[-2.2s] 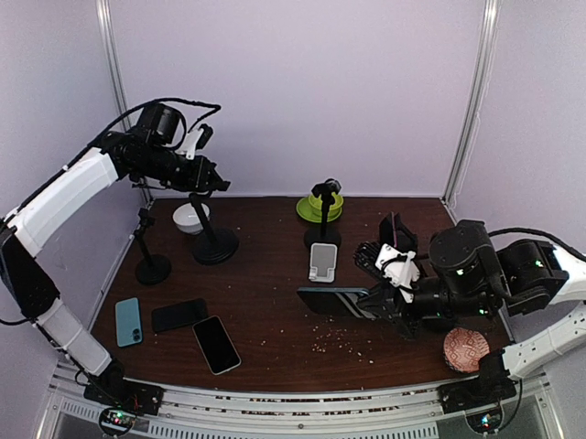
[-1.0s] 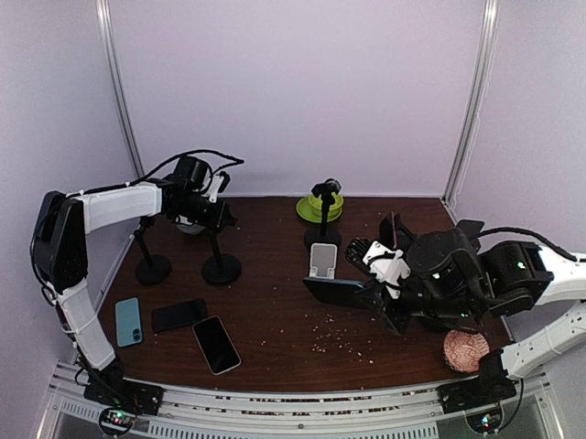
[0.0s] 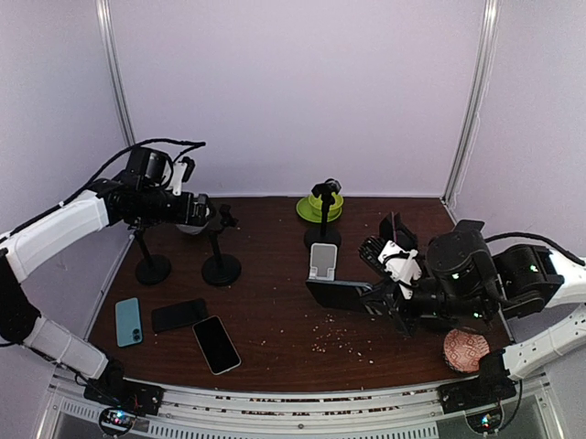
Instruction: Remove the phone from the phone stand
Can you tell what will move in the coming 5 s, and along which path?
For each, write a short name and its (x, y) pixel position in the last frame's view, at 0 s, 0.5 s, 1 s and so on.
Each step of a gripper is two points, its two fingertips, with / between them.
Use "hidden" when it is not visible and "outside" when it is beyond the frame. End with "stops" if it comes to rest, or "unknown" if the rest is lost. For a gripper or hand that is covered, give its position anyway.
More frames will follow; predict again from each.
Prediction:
black phone with teal edge: (342, 296) (330, 307) (313, 305) (285, 298) (265, 289) (257, 293) (252, 299) (249, 301) (252, 306) (255, 310) (255, 310)
robot's left gripper: (185, 211)/(215, 214) (149, 247)/(181, 252) (122, 273)/(156, 273) (125, 283)/(160, 283) (122, 280)/(157, 280) (121, 279)/(155, 278) stops
robot's right gripper: (363, 298)/(365, 295) (350, 303)/(352, 300) (327, 303)/(328, 302) (295, 290)/(298, 290) (277, 283)/(279, 283) (269, 284)/(271, 285) (263, 292)/(266, 294) (258, 289)/(266, 295) (257, 289)/(274, 303) (268, 276)/(299, 294) (279, 241)/(314, 251)

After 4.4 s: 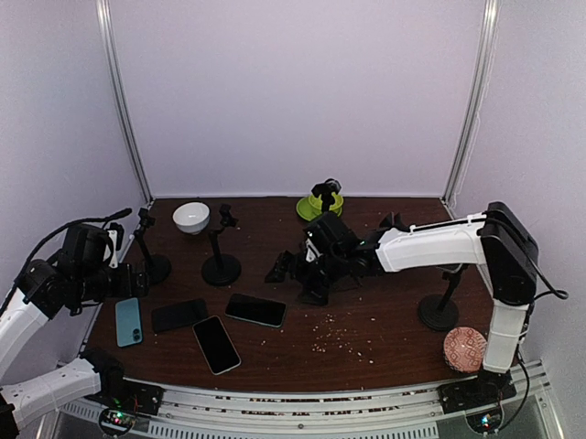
robot's left gripper: (117, 277)/(152, 276) (117, 277)/(152, 276) (116, 278)/(150, 276) (115, 280)/(150, 278) (120, 285)/(154, 283) stops
robot's right gripper: (267, 280)/(297, 299) (277, 248)/(311, 260) (305, 202)/(342, 203) (371, 173)/(408, 175) (380, 169)/(417, 175) (382, 193)/(416, 197) (382, 222)/(411, 223) (387, 234)/(407, 235) (388, 236)/(404, 238) (388, 240)/(398, 241) (388, 239)/(390, 239)

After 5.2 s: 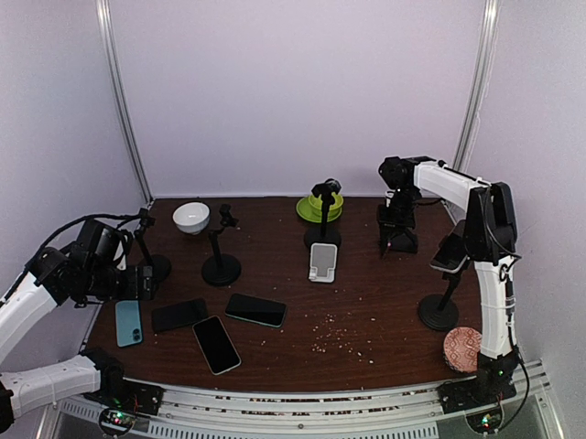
black phone with pink edge: (385, 234) (388, 227) (391, 210) (404, 175) (409, 189) (401, 229) (382, 274) (355, 304) (341, 311) (330, 311) (320, 308)
robot's right gripper: (388, 238)/(390, 239) (391, 231)/(394, 231) (393, 212)/(396, 213) (407, 178)/(410, 179) (410, 195)/(412, 196) (410, 242)/(413, 242) (389, 283)/(392, 283) (362, 312)/(365, 312) (347, 321)/(349, 321) (335, 320)/(338, 320) (325, 313)/(328, 314)

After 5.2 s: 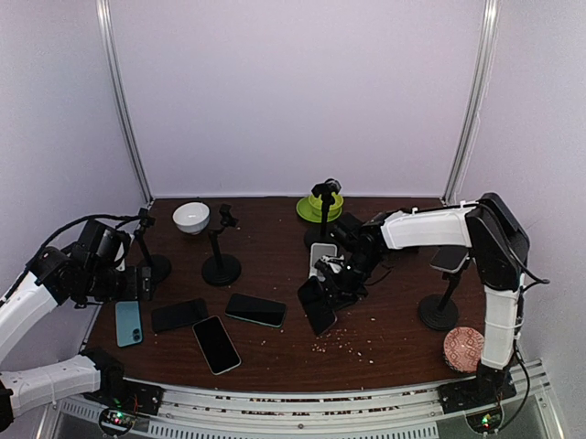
robot's left gripper: (119, 288)/(155, 286) (119, 288)/(155, 286) (119, 288)/(155, 286) (119, 288)/(155, 286) (119, 287)/(154, 285) (122, 266)/(154, 262) (124, 247)/(146, 237) (166, 249)/(194, 243) (210, 259)/(244, 259) (216, 252)/(251, 251) (209, 252)/(243, 248)
robot's right gripper: (322, 313)/(326, 313) (324, 314)/(330, 315) (331, 312)/(342, 312) (339, 289)/(358, 286) (351, 235)/(372, 232) (388, 204)/(411, 207) (454, 190)/(481, 203) (478, 213)/(510, 228) (464, 222)/(484, 242) (456, 223)/(468, 239) (459, 230)/(461, 234)

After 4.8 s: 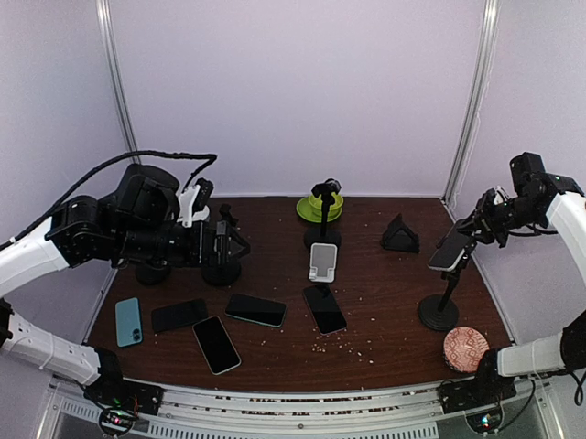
black phone with white edge: (453, 244) (454, 241) (456, 224) (423, 215) (366, 212) (326, 207) (313, 200) (306, 206) (308, 226) (304, 252) (307, 246)
black round-base phone stand: (445, 291) (444, 288) (438, 274) (397, 268) (345, 266) (308, 263) (297, 260) (301, 266) (305, 284) (301, 301) (307, 297)
robot's left gripper: (213, 252)/(249, 249) (207, 248)/(240, 242) (214, 244)/(244, 236) (252, 242)/(279, 237) (287, 232)/(299, 229) (298, 236)/(304, 231) (308, 234)/(310, 228) (311, 231)/(311, 230) (308, 251)/(308, 250) (301, 278)/(302, 277) (305, 270)/(306, 269)
robot's right gripper: (458, 229)/(462, 234) (461, 228)/(463, 232) (468, 206)/(469, 211) (438, 190)/(439, 195) (378, 188)/(379, 192) (326, 170)/(327, 175) (313, 172)/(314, 177) (310, 169)/(311, 173) (319, 187)/(323, 201) (374, 187)/(378, 204) (387, 235)/(396, 235)

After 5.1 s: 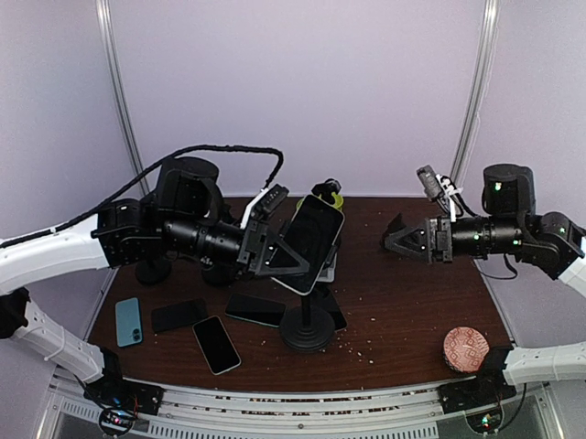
black phone with white edge: (308, 244) (309, 235) (309, 227) (309, 217) (307, 203) (302, 188) (306, 188) (313, 193) (319, 198) (327, 202) (339, 204)
black round-base phone stand: (308, 296) (310, 290) (310, 284) (312, 277) (315, 267) (317, 257) (318, 258) (319, 263) (320, 268) (324, 270) (336, 264)
robot's left gripper: (305, 268)/(306, 268) (309, 255)/(310, 254) (308, 252)/(309, 251) (311, 242)/(312, 240) (313, 226)/(314, 225) (307, 213)/(307, 211) (304, 202)/(304, 199) (305, 202)/(305, 200) (309, 207)/(309, 205) (337, 233)/(337, 231) (351, 238)/(351, 236)
robot's right gripper: (386, 243)/(396, 240) (381, 257)/(388, 236) (364, 264)/(370, 235) (328, 269)/(331, 235) (306, 246)/(316, 212) (300, 216)/(314, 185) (299, 202)/(306, 184) (301, 202)/(308, 183) (307, 204)/(316, 186) (337, 229)/(346, 212) (352, 233)/(362, 218)

